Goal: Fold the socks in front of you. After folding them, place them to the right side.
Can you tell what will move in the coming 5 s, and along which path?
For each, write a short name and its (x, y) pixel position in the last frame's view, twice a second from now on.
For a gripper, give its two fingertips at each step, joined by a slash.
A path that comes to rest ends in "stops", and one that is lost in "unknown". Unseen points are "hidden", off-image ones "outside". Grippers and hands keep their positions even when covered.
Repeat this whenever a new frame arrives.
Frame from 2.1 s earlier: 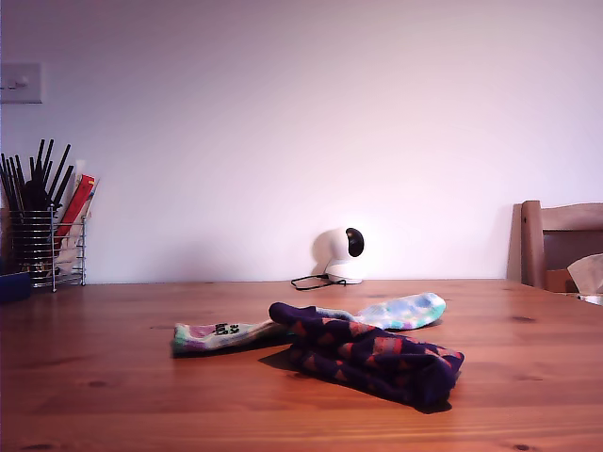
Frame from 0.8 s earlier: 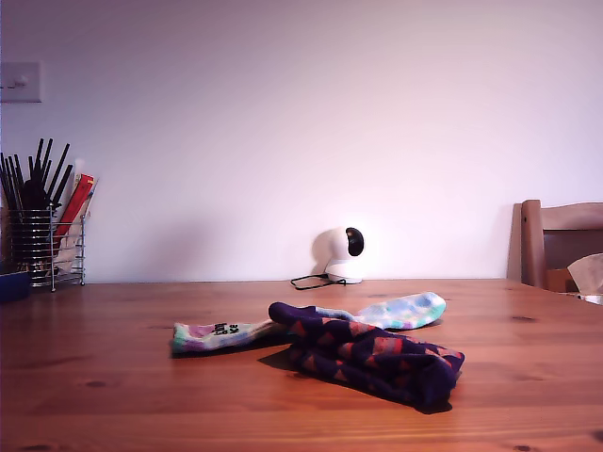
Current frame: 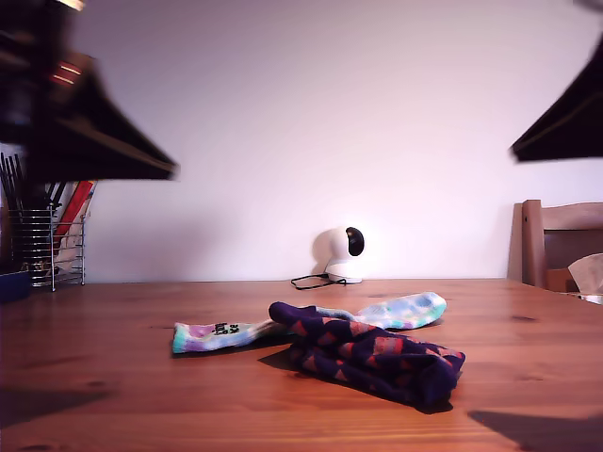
purple sock with pink triangles: (371, 356) (371, 356) (371, 356) (371, 355) (371, 355) (370, 360) (348, 356) (336, 357) (374, 367) (430, 365) (484, 353)
robot's left gripper: (167, 168)/(167, 168) (243, 227)/(243, 227) (288, 254)/(289, 254) (298, 302)/(312, 292) (305, 304)/(320, 303) (307, 340)/(313, 340) (293, 314)/(294, 313) (269, 319)/(273, 316) (304, 359)/(309, 358) (333, 353)/(337, 352) (346, 275)/(353, 273)
robot's right gripper: (516, 151)/(516, 152) (412, 257)/(413, 258) (376, 336)/(377, 337) (373, 352)/(374, 353) (373, 352)/(374, 352) (373, 350)/(373, 351) (373, 352)/(374, 352) (373, 354)/(374, 355) (344, 302)/(345, 303) (377, 372)/(378, 372) (399, 360)/(400, 360)

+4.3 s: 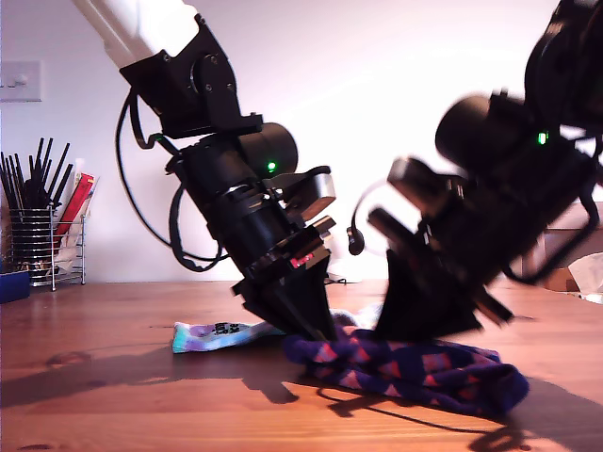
purple sock with pink triangles: (409, 369) (463, 358) (516, 346) (570, 334) (566, 334) (526, 342) (526, 342) (585, 327) (591, 326) stops
robot's left gripper: (332, 354)/(336, 353) (342, 305)/(348, 304) (317, 279)/(323, 278) (280, 279)/(286, 278) (277, 279)/(283, 278) (286, 270)/(292, 269) (289, 269)/(296, 268) (286, 273)/(293, 271) (285, 274)/(292, 272) (286, 273)/(293, 272) (306, 259)/(308, 258)
robot's right gripper: (369, 361)/(369, 362) (387, 365)/(387, 365) (448, 351)/(449, 351) (564, 343)/(565, 343) (551, 341)/(552, 341) (501, 315)/(501, 315) (491, 339)/(492, 339) (578, 344)/(579, 344) (598, 342)/(599, 341) outside (466, 257)/(466, 257)

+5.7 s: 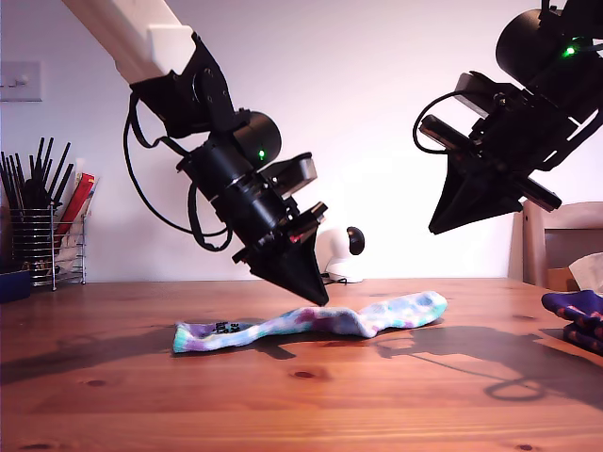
pastel tie-dye sock: (316, 322) (313, 324) (288, 334) (269, 347) (283, 364) (289, 366) (289, 366) (289, 366) (304, 362) (325, 357) (324, 359)
robot's left gripper: (329, 302)/(329, 302) (312, 323)/(312, 323) (285, 350)/(285, 350) (247, 371)/(248, 371) (264, 390)/(264, 390) (267, 393)/(267, 393) (268, 393)/(268, 393) (268, 393)/(268, 393) (312, 386)/(312, 386) (307, 353)/(307, 353) (331, 253)/(331, 253)
robot's right gripper: (432, 232)/(432, 233) (427, 232)/(427, 232) (419, 233)/(420, 234) (433, 255)/(434, 256) (452, 286)/(457, 288) (459, 295)/(490, 307) (454, 342)/(486, 352) (428, 338)/(458, 352) (446, 347)/(448, 348) (454, 351)/(456, 352) (457, 353)/(459, 353)

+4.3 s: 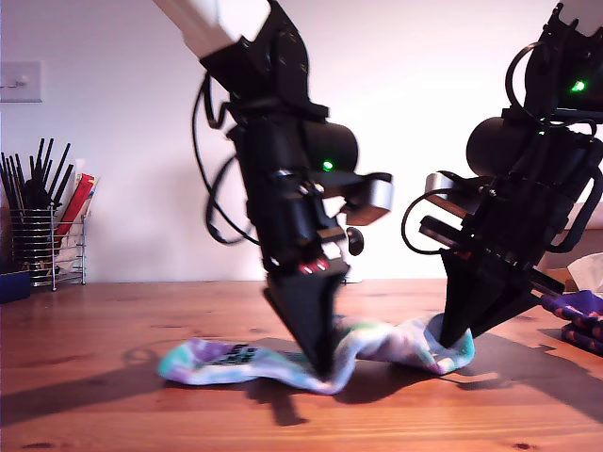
pastel tie-dye sock: (325, 356) (324, 358) (323, 361) (322, 363) (337, 355) (352, 346) (359, 338) (356, 334) (357, 333) (364, 332) (355, 331)
robot's left gripper: (330, 373)/(330, 373) (318, 320)/(319, 320) (289, 196)/(289, 196) (231, 253)/(231, 253) (204, 325)/(204, 325) (207, 368)/(207, 368) (245, 364)/(245, 363) (258, 365)/(258, 365) (279, 374)/(280, 374) (341, 362)/(341, 362) (333, 364)/(333, 364)
robot's right gripper: (446, 348)/(448, 349) (457, 353)/(459, 353) (458, 353)/(461, 353) (469, 332)/(472, 332) (471, 307)/(474, 306) (473, 297)/(475, 297) (431, 228)/(434, 228) (408, 227)/(411, 227) (395, 224)/(398, 224) (393, 224)/(395, 224) (381, 226)/(384, 226)

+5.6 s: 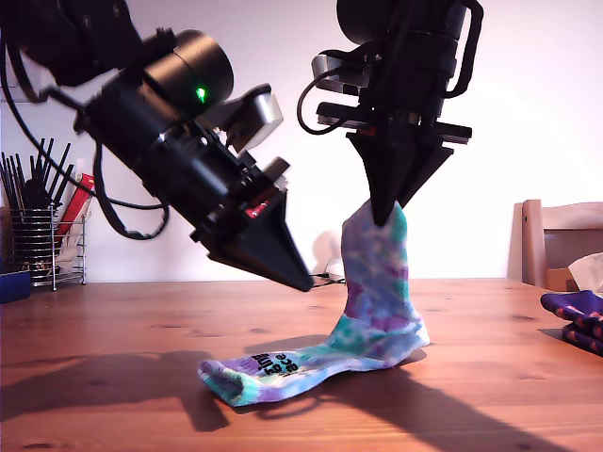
pastel tie-dye sock: (351, 331) (351, 331) (372, 327) (378, 323) (374, 330) (354, 331) (346, 335) (325, 337) (320, 341) (314, 347) (310, 350)
robot's left gripper: (303, 298)/(304, 298) (267, 377)/(267, 377) (319, 375)/(319, 375) (332, 375)/(333, 375) (338, 373)/(339, 373) (313, 361)/(313, 361) (321, 351)/(321, 351) (266, 340)/(266, 340) (247, 295)/(247, 295) (238, 290)/(238, 290) (254, 288)/(255, 288)
robot's right gripper: (380, 224)/(383, 224) (378, 224)/(380, 223) (378, 225)/(380, 225) (359, 230)/(361, 230) (357, 269)/(360, 269) (345, 283)/(347, 283) (328, 286)/(331, 286) (303, 290)/(305, 290) (307, 326)/(309, 326) (276, 340)/(299, 343) (257, 271)/(289, 282)

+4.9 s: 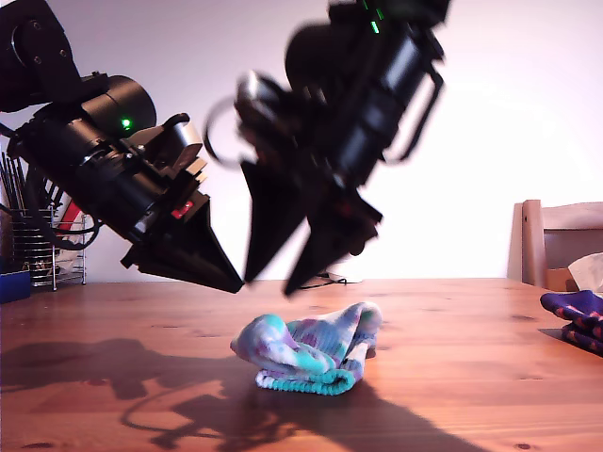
pastel tie-dye sock: (310, 350) (310, 350) (305, 356) (305, 372) (304, 379) (305, 374) (307, 369) stops
robot's left gripper: (247, 289)/(247, 288) (279, 311)/(279, 311) (289, 352)/(289, 352) (293, 380)/(293, 380) (290, 390)/(290, 390) (290, 385)/(290, 385) (280, 301)/(280, 301) (275, 289)/(275, 288) (249, 287)/(249, 287) (242, 287)/(243, 287) (243, 286)/(243, 286)
robot's right gripper: (246, 270)/(279, 282) (315, 262)/(324, 264) (320, 302)/(321, 302) (331, 326)/(332, 326) (329, 354)/(330, 354) (330, 349)/(331, 349) (338, 345)/(339, 344) (326, 309)/(327, 309) (318, 305)/(318, 305) (307, 339)/(307, 339) (319, 365)/(320, 364)

